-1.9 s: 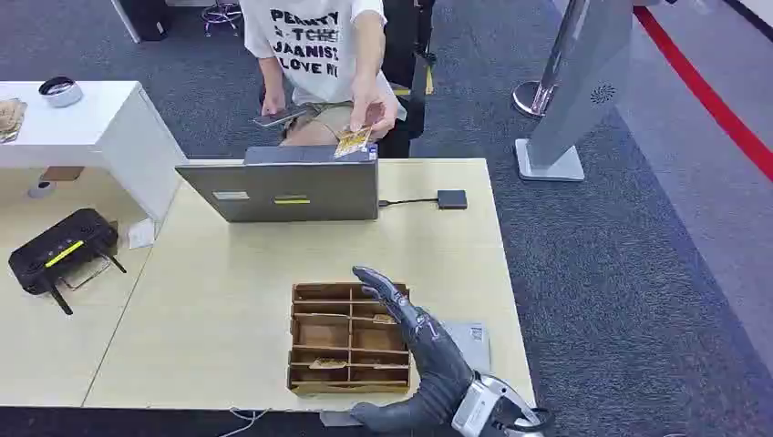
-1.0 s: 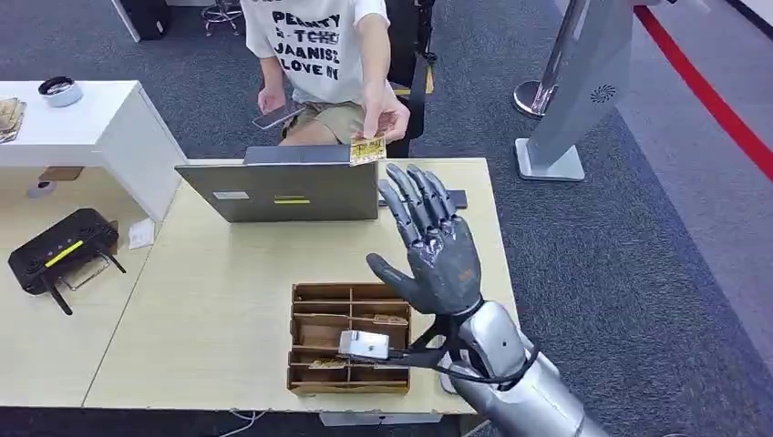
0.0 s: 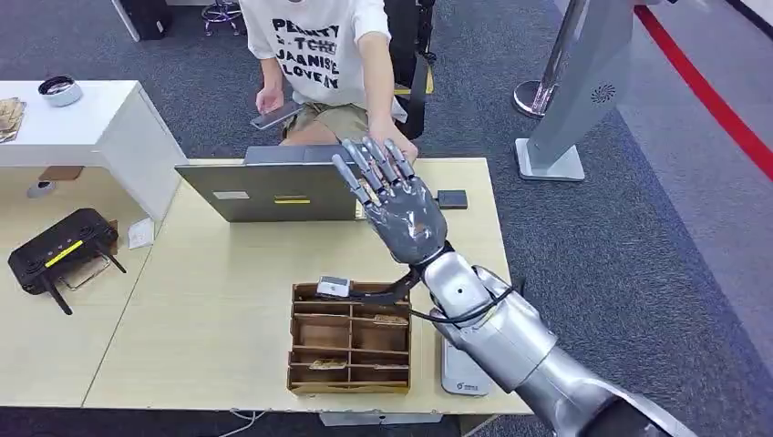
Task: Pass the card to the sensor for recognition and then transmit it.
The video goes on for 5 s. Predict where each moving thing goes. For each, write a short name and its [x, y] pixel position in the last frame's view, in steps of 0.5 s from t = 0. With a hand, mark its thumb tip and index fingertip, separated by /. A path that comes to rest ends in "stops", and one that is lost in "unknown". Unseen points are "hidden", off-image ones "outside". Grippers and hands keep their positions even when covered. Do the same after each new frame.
yellow card: [373, 204] [371, 210] [370, 217] [367, 231] [405, 264] [442, 300] [452, 315] [458, 325] [470, 329] [473, 337] [475, 343]
robot hand: [368, 216]/[336, 157] [366, 218]/[346, 176] [363, 220]/[356, 195] [365, 227]/[367, 215] [417, 257]/[420, 246] [453, 295]/[456, 284] [461, 311]/[464, 301] [463, 320]/[466, 313] [473, 326]/[473, 317] [473, 335]/[474, 324] [475, 339]/[476, 329]
human hand on the left: [278, 105]/[265, 116] [279, 105]/[266, 116] [280, 105]/[267, 116] [284, 104]/[271, 117] [303, 107]/[296, 119] [327, 110]/[324, 121] [332, 110]/[326, 123] [331, 109]/[321, 124] [335, 107]/[329, 122] [339, 107]/[330, 125] [328, 107]/[319, 125]
human hand on the right: [377, 162]/[394, 169] [378, 163]/[398, 179] [379, 165]/[401, 189] [383, 147]/[405, 171] [355, 99]/[361, 114] [367, 99]/[371, 107] [366, 101]/[369, 109] [358, 101]/[361, 110] [357, 100]/[362, 108] [355, 99]/[359, 110] [344, 93]/[350, 111]

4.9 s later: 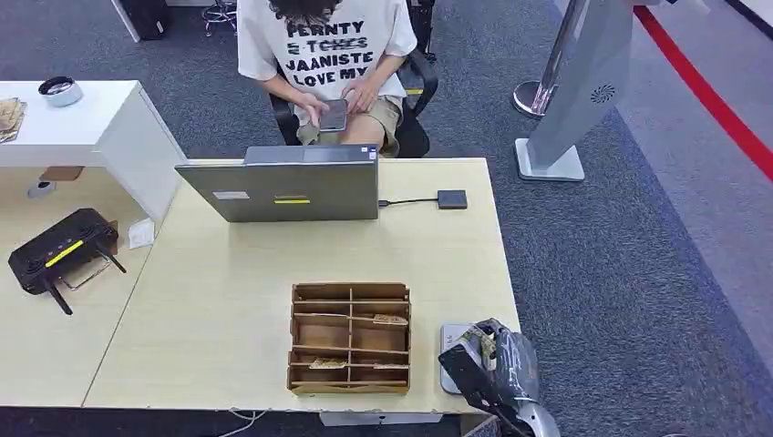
human hand on the left: [327, 107]/[318, 126] [333, 107]/[322, 125] [336, 107]/[325, 125] [329, 108]/[318, 126] [320, 100]/[308, 121] [327, 102]/[318, 121] [333, 103]/[329, 122] [325, 96]/[319, 122] [311, 90]/[303, 118] [308, 92]/[286, 117] [314, 97]/[289, 116]
human hand on the right: [343, 93]/[349, 111] [346, 93]/[352, 110] [349, 93]/[353, 111] [345, 94]/[347, 113] [338, 93]/[338, 114] [345, 97]/[348, 118] [351, 101]/[359, 122] [346, 113]/[349, 127] [338, 113]/[334, 128] [338, 94]/[337, 104] [284, 5]/[275, 7]

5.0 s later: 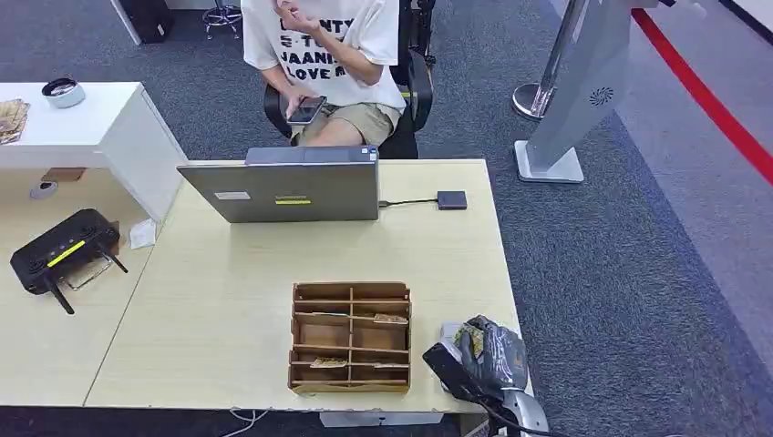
yellow card: [470, 340] [471, 340] [472, 340] [473, 340] [473, 340] [473, 340] [475, 331] [477, 321] [479, 310] [482, 296] [464, 260]
robot hand: [465, 334]/[469, 325] [466, 334]/[470, 325] [467, 334]/[471, 325] [467, 334]/[471, 325] [467, 334]/[471, 325] [467, 333]/[471, 325] [472, 326]/[475, 316] [476, 318]/[479, 307] [479, 309]/[481, 297] [482, 297]/[482, 284] [460, 258]/[458, 247]
human hand on the left: [314, 97]/[289, 116] [311, 95]/[288, 116] [309, 93]/[286, 116] [317, 94]/[301, 118] [328, 95]/[320, 121] [339, 97]/[338, 124] [332, 98]/[330, 123] [325, 99]/[322, 122] [325, 101]/[323, 122] [335, 104]/[337, 124] [332, 104]/[335, 126]
human hand on the right: [284, 5]/[275, 7] [306, 46]/[300, 58] [329, 87]/[324, 109] [341, 97]/[340, 120] [350, 100]/[353, 121] [360, 103]/[367, 122] [353, 102]/[359, 121] [346, 101]/[351, 120] [347, 101]/[352, 120] [360, 101]/[365, 121] [356, 99]/[361, 121]

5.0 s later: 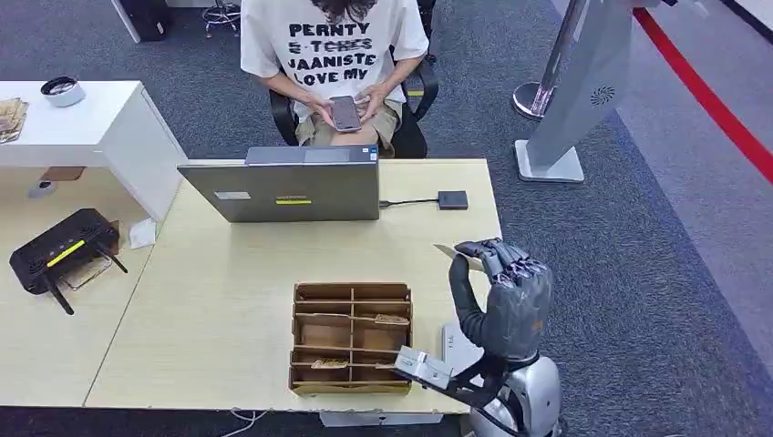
yellow card: [464, 260] [438, 150] [430, 107] [418, 112] [422, 152] [428, 178] stops
robot hand: [460, 258]/[458, 247] [432, 156]/[428, 140] [427, 116]/[422, 98] [428, 115]/[418, 84] [452, 154]/[489, 106] [478, 210]/[521, 153] [489, 273]/[469, 220] [470, 301]/[456, 240] [427, 330]/[453, 244] [394, 343]/[428, 264] [379, 343]/[391, 297]
human hand on the left: [332, 104]/[335, 126] [302, 100]/[291, 121] [288, 101]/[274, 118] [287, 99]/[272, 113] [294, 105]/[281, 118] [303, 111]/[292, 125] [310, 111]/[299, 127] [303, 100]/[294, 118] [295, 95]/[286, 111] [302, 98]/[294, 114] [317, 106]/[314, 120]
human hand on the right: [356, 99]/[361, 121] [366, 90]/[371, 106] [405, 98]/[418, 101] [418, 108]/[430, 108] [427, 146]/[439, 146] [413, 153]/[422, 157] [362, 107]/[362, 120] [330, 90]/[325, 114] [320, 88]/[315, 111] [327, 91]/[325, 112] [341, 93]/[343, 114]

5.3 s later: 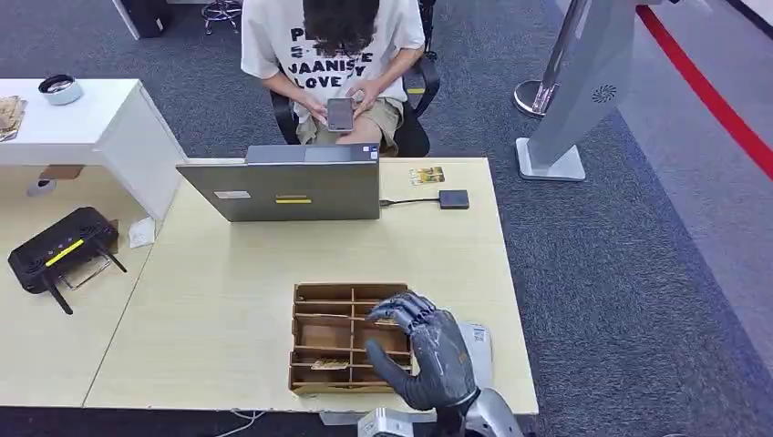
tan paper packet: [390, 321] [390, 321] [390, 321] [390, 321] [390, 321] [390, 321] [390, 321] [390, 321] [392, 320] [400, 305] [431, 286]
robot hand: [370, 343]/[368, 317] [371, 343]/[370, 317] [372, 344]/[372, 316] [376, 344]/[374, 317] [380, 342]/[377, 316] [383, 339]/[381, 311] [387, 337]/[385, 305] [390, 333]/[388, 307] [393, 327]/[393, 311] [399, 315]/[401, 304] [429, 303]/[432, 293]
human hand on the left: [326, 110]/[326, 124] [318, 105]/[317, 121] [310, 101]/[308, 117] [312, 99]/[310, 117] [320, 99]/[318, 119] [315, 94]/[307, 114] [310, 89]/[296, 109] [303, 91]/[289, 113] [310, 99]/[303, 123] [306, 104]/[303, 127] [294, 103]/[288, 126]
human hand on the right: [349, 94]/[354, 116] [340, 94]/[342, 116] [331, 94]/[331, 116] [331, 94]/[332, 115] [337, 93]/[340, 114] [332, 94]/[331, 115] [327, 95]/[321, 117] [332, 102]/[325, 119] [362, 106]/[363, 117] [398, 150]/[418, 162] [410, 181]/[434, 189]

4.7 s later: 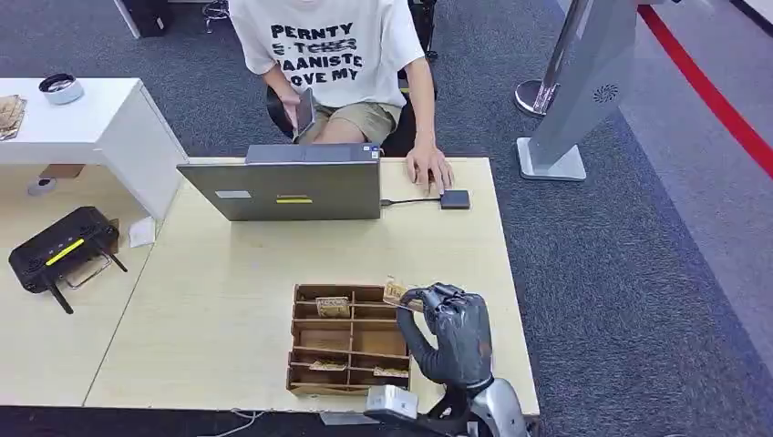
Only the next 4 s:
tan paper packet: [405, 296] [448, 280] [492, 264] [446, 227] [399, 178] [376, 148] [393, 145] [407, 141] hidden
robot hand: [402, 309]/[403, 298] [447, 299]/[451, 289] [493, 290]/[498, 280] [441, 250]/[446, 238] [397, 197]/[393, 183] [375, 163]/[364, 150] [389, 161]/[377, 148] [398, 170]/[403, 141] [392, 193]/[430, 127]
human hand on the left: [298, 104]/[296, 128] [291, 102]/[283, 124] [284, 100]/[271, 121] [294, 109]/[284, 128] [288, 105]/[277, 123] [285, 103]/[271, 120] [283, 103]/[267, 119] [286, 103]/[270, 118] [294, 103]/[281, 120]
human hand on the right: [412, 180]/[440, 192] [409, 182]/[430, 188] [407, 183]/[420, 183] [401, 179]/[412, 183] [403, 174]/[415, 180] [400, 156]/[413, 162] [398, 134]/[411, 137] [400, 130]/[412, 131] [390, 116]/[397, 119]

